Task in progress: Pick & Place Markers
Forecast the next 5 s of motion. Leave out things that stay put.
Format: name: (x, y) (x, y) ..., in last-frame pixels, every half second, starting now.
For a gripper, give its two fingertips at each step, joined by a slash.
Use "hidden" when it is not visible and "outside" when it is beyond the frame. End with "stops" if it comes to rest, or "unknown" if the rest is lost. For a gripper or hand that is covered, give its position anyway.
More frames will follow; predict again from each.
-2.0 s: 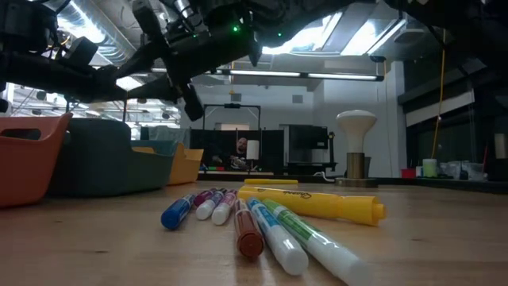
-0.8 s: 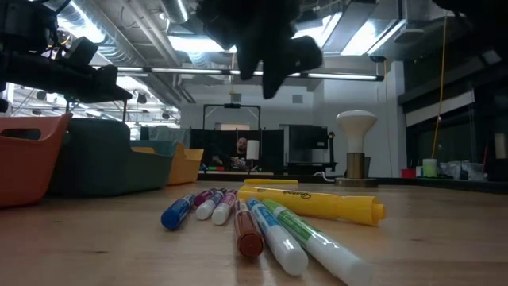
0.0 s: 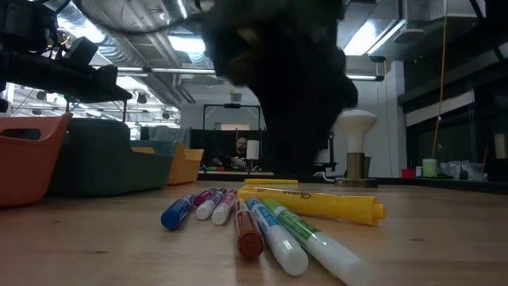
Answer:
thick yellow highlighter: (313, 204) (321, 202) (325, 199) (326, 198) (329, 197) (331, 150) (304, 125) (260, 115) (253, 117) (249, 133) (218, 99)
robot's right gripper: (264, 180)/(281, 182) (284, 210)/(298, 206) (271, 204)/(284, 198) (284, 234)/(295, 225) (292, 231)/(296, 228) (302, 165)/(305, 164) (273, 132)/(278, 132) (225, 114)/(229, 115) (232, 121)/(235, 121) (236, 143)/(239, 144) (191, 75)/(194, 81)

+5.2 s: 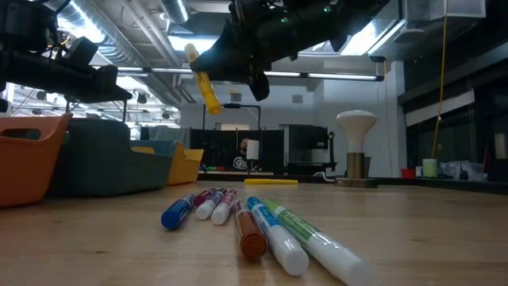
thick yellow highlighter: (203, 79) (184, 36) (142, 41) (121, 85) (118, 122) hidden hidden hidden hidden hidden hidden
robot's right gripper: (189, 69)/(192, 74) (177, 28)/(180, 34) (140, 29)/(144, 36) (117, 75)/(121, 81) (116, 81)/(128, 96) (113, 72)/(121, 88) (104, 55)/(109, 75) (124, 127)/(133, 135) (193, 136)/(191, 134) (223, 143)/(224, 141) (241, 147)/(239, 145)

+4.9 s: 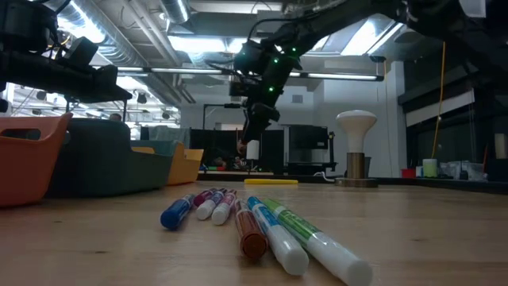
thin yellow highlighter: (271, 182) (271, 182) (271, 182) (271, 182) (271, 182) (275, 177) (260, 162) (233, 140) (206, 118) (183, 105) (164, 94)
robot's right gripper: (239, 147)/(238, 144) (245, 159)/(242, 158) (254, 179)/(252, 178) (262, 186)/(258, 184) (265, 193)/(264, 193) (268, 188)/(267, 188) (260, 168)/(259, 168) (239, 146)/(239, 146) (200, 118)/(199, 117) (169, 89)/(170, 89) (162, 86)/(163, 88)

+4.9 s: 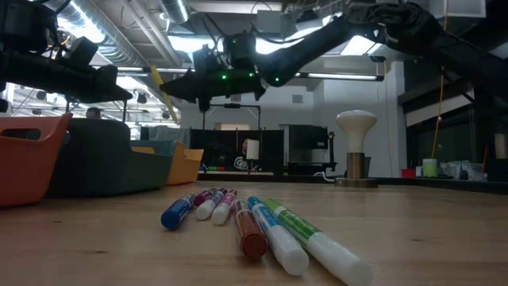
robot's right gripper: (163, 88)/(164, 89) (161, 84)/(162, 86) (165, 88)/(166, 91) (165, 93)/(167, 103) (161, 85)/(163, 100) (151, 42)/(154, 55) (242, 13)/(237, 27) outside (411, 5)/(391, 19) (417, 33)/(400, 44) (418, 64)/(400, 73)

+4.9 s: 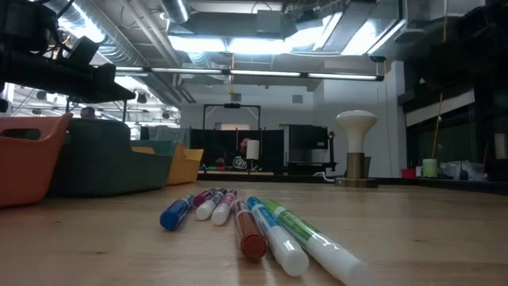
robot's left gripper: (134, 97)/(134, 97) (134, 97)/(134, 97) (134, 97)/(134, 97) (142, 85)/(142, 85) (156, 65)/(155, 63) (191, 53)/(189, 52) (216, 58)/(210, 58) (215, 98)/(204, 101) (185, 139)/(168, 143) (199, 146)/(179, 151) (201, 152)/(179, 158)

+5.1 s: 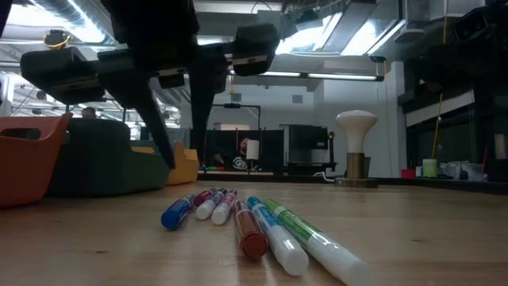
dark blue marker: (178, 211) (176, 211) (180, 211) (179, 211) (187, 209) (195, 198) (231, 128) (276, 45) hidden hidden hidden
purple marker with white cap: (210, 204) (211, 204) (214, 204) (214, 204) (218, 204) (225, 203) (231, 202) (230, 202) (220, 202) stops
pink marker with white cap: (225, 207) (225, 207) (226, 207) (226, 207) (231, 207) (243, 207) (252, 207) (247, 207) (236, 207) stops
brown marker: (249, 230) (249, 230) (248, 230) (248, 230) (254, 230) (274, 230) (311, 229) (320, 229) (282, 230) (254, 230) (253, 230)
light blue marker with white cap: (277, 236) (277, 236) (278, 236) (279, 236) (283, 236) (304, 236) (358, 237) (419, 237) (451, 233) (462, 231) (456, 234)
green marker with white cap: (316, 242) (316, 242) (317, 242) (317, 242) (322, 242) (343, 242) (398, 243) (458, 239) (482, 230) (495, 225) (483, 228)
robot's left gripper: (198, 155)/(176, 160) (205, 184)/(182, 188) (196, 190)/(173, 193) (188, 206)/(165, 208) (184, 209)/(178, 209) (187, 204)/(182, 204) (232, 134)/(229, 133) outside outside outside outside

